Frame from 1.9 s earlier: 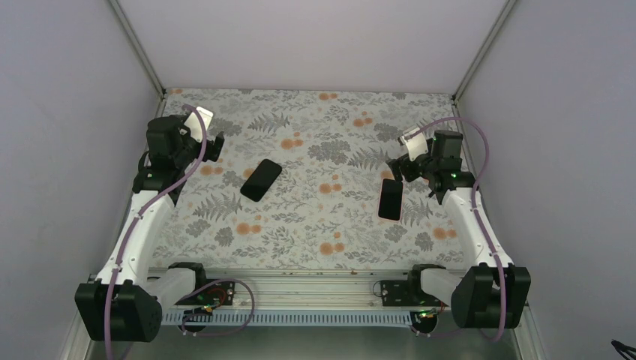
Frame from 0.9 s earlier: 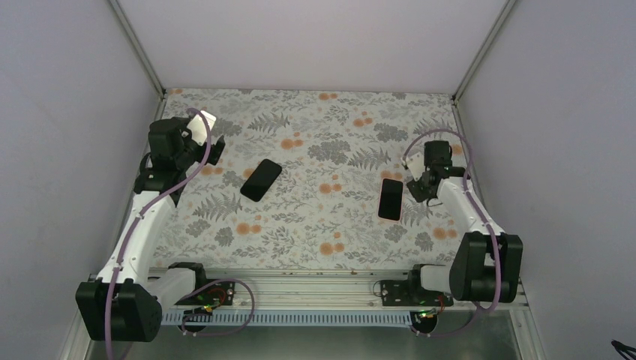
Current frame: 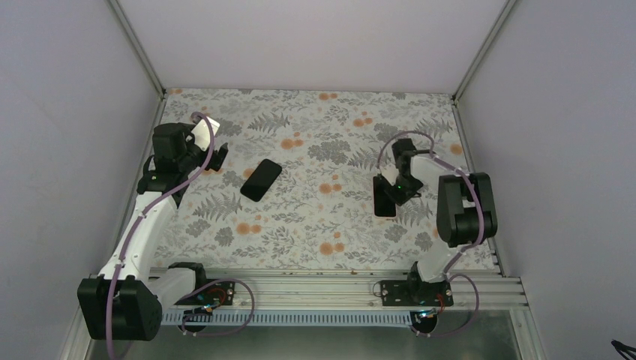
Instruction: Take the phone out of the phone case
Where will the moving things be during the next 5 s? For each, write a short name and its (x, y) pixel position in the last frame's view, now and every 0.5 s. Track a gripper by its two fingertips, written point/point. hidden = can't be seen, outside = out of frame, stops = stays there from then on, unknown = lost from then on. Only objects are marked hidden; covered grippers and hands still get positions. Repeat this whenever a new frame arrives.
black smartphone with blue edge: (385, 196) (354, 198) (350, 204) (350, 204) (350, 204) (350, 204) (350, 204) (350, 204) (350, 202) (347, 192) (332, 177)
pink phone case: (385, 196) (354, 198) (350, 204) (350, 204) (350, 204) (350, 204) (350, 204) (350, 204) (350, 202) (347, 192) (332, 177)
robot's left gripper: (195, 127)/(226, 144) (194, 128)/(225, 146) (197, 128)/(228, 147) (200, 128)/(230, 147) (200, 128)/(230, 147) (202, 129)/(231, 148) (204, 133)/(232, 152) (207, 135)/(234, 155) (216, 138)/(241, 159) (250, 145)/(269, 168) (272, 150)/(284, 170)
robot's right gripper: (398, 200)/(398, 200) (348, 186)/(349, 186) (342, 193)/(351, 176) (351, 218)/(354, 196) (350, 218)/(351, 194) (351, 216)/(351, 192) (351, 215)/(351, 191) (351, 214)/(351, 191) (348, 213)/(349, 191) (346, 206)/(350, 184) (328, 188)/(333, 163)

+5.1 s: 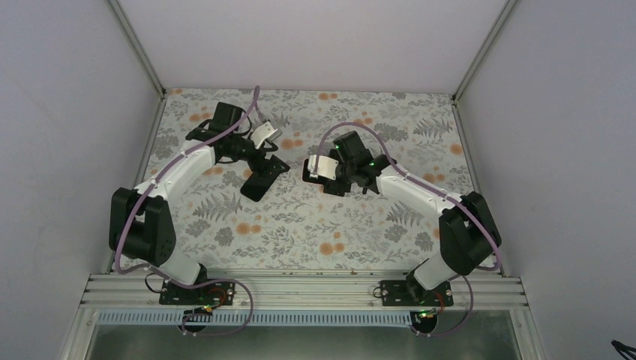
black smartphone with blue edge: (327, 174) (315, 169) (310, 162) (307, 157) (304, 156) (304, 161) (306, 170) (307, 172) (307, 174) (312, 199) (316, 190)
pink phone case: (327, 174) (315, 169) (310, 162) (307, 157) (304, 156) (304, 160) (306, 170) (307, 172) (307, 174) (312, 199) (316, 190)
robot's left gripper: (277, 149)/(289, 168) (289, 154)/(299, 169) (293, 157)/(299, 167) (300, 155)/(301, 158) (298, 153)/(299, 155) (291, 156)/(291, 160) (291, 170)/(291, 174) (293, 169)/(293, 173) (292, 173)/(292, 177) (297, 193)/(296, 197) (302, 184)/(301, 188)
robot's right gripper: (323, 186)/(328, 161) (309, 182)/(313, 156) (306, 172)/(312, 147) (304, 167)/(311, 140) (307, 171)/(316, 138) (335, 184)/(340, 150) (327, 181)/(330, 149) (326, 183)/(329, 153) (331, 179)/(334, 149) (339, 165)/(343, 138) (343, 206)/(344, 178)

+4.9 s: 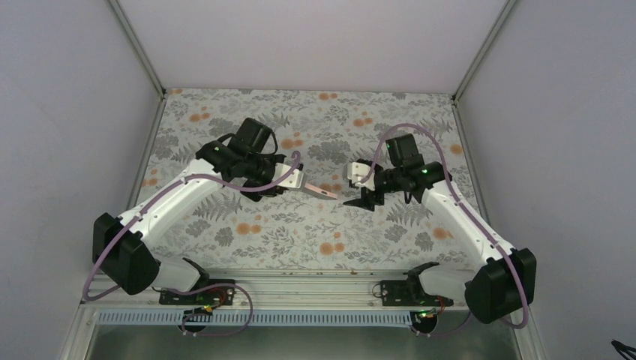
black smartphone with blue edge: (316, 190) (318, 188) (318, 188) (318, 187) (319, 185) (320, 183) (319, 188) (317, 185) (325, 168) (330, 116) (332, 98)
pink phone case: (316, 190) (318, 188) (318, 188) (318, 187) (319, 185) (320, 183) (319, 187) (317, 184) (325, 167) (330, 116) (332, 98)
robot's left gripper: (301, 185)/(300, 189) (303, 183)/(302, 187) (303, 183)/(302, 187) (302, 183)/(301, 187) (303, 182)/(302, 186) (305, 180)/(304, 184) (309, 183)/(309, 187) (306, 182)/(306, 186) (309, 146)/(310, 158) (319, 120)/(326, 142) (323, 102)/(338, 124)
robot's right gripper: (344, 203)/(345, 175) (339, 205)/(339, 179) (338, 198)/(340, 173) (339, 196)/(341, 172) (340, 194)/(342, 170) (339, 186)/(343, 163) (331, 187)/(335, 162) (321, 186)/(321, 182) (335, 168)/(335, 166) (339, 123)/(341, 122) (339, 101)/(340, 101)

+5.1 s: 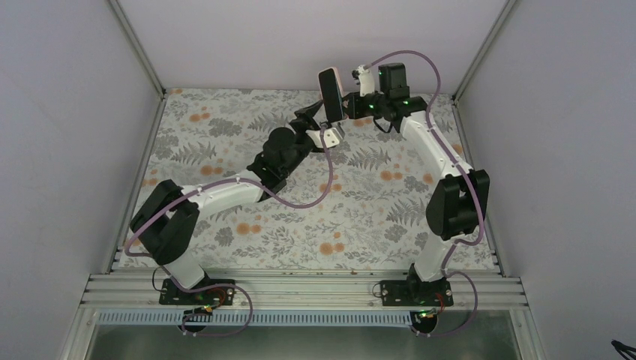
black smartphone with blue edge: (332, 94) (331, 93) (329, 92) (329, 87) (327, 86) (323, 83) (319, 85) (291, 99) (294, 181) (306, 217) (317, 234)
pink phone case: (332, 94) (331, 93) (330, 92) (330, 87) (329, 86) (329, 83) (345, 88) (389, 112) (375, 179) (369, 213) (368, 217)
robot's left gripper: (324, 101)/(339, 124) (331, 103)/(346, 124) (326, 102)/(341, 120) (322, 95)/(339, 112) (317, 92)/(334, 105) (323, 95)/(328, 99) (317, 94)/(319, 96) (289, 101)/(291, 103) (291, 207)/(290, 208) (308, 228)/(307, 229) (310, 241)/(305, 248)
robot's right gripper: (339, 103)/(340, 103) (337, 101)/(339, 101) (336, 102)/(337, 102) (335, 99)/(336, 99) (331, 99)/(332, 99) (328, 97)/(330, 96) (337, 99)/(338, 98) (392, 121)/(394, 121) (377, 205)/(378, 205) (377, 218)/(378, 218) (374, 228)/(379, 224)

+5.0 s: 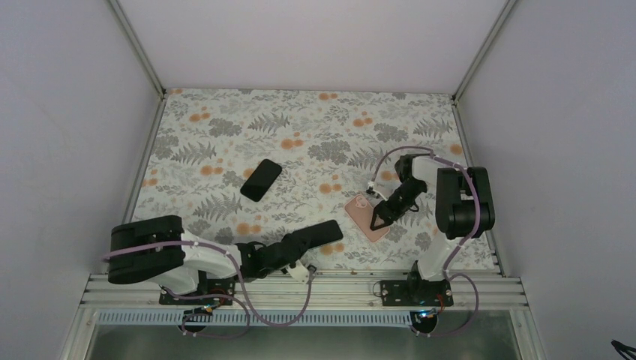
all-black smartphone: (260, 180) (260, 180) (260, 180) (260, 180) (260, 180) (264, 188) (262, 198) stops
robot's left gripper: (309, 241)/(304, 249) (320, 241)/(302, 266) (296, 149)/(298, 165) (246, 154)/(246, 155) (253, 164)/(253, 164) (266, 175)/(266, 175) (283, 187)/(283, 187) (265, 122)/(277, 150) (215, 111)/(240, 134) (206, 125)/(233, 147) (206, 137)/(232, 157)
robot's right gripper: (373, 229)/(380, 225) (373, 186)/(389, 172) (333, 177)/(340, 162) (313, 169)/(314, 168) (300, 174)/(301, 174) (313, 176)/(313, 175) (321, 173)/(321, 173) (318, 173)/(325, 163) (286, 197)/(293, 170) (269, 202)/(277, 177) (263, 207)/(273, 183)

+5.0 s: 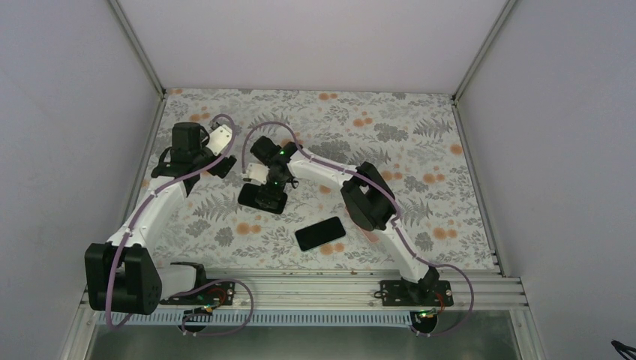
all-black smartphone: (262, 198) (262, 204) (261, 205) (261, 205) (261, 206) (263, 202) (264, 193) (259, 185) stops
robot's left gripper: (207, 136)/(233, 156) (207, 141)/(233, 160) (207, 147)/(233, 166) (196, 148)/(223, 165) (203, 153)/(229, 172) (217, 165)/(236, 182) (230, 169)/(241, 183) (236, 171)/(243, 181) (248, 174)/(251, 181) stops
robot's right gripper: (263, 207)/(273, 183) (263, 213)/(272, 189) (262, 215)/(273, 192) (264, 219)/(274, 194) (264, 217)/(272, 197) (270, 215)/(278, 193) (266, 200)/(275, 177) (261, 192)/(270, 169) (258, 189)/(267, 165) (258, 188)/(267, 165) (267, 187)/(278, 157)

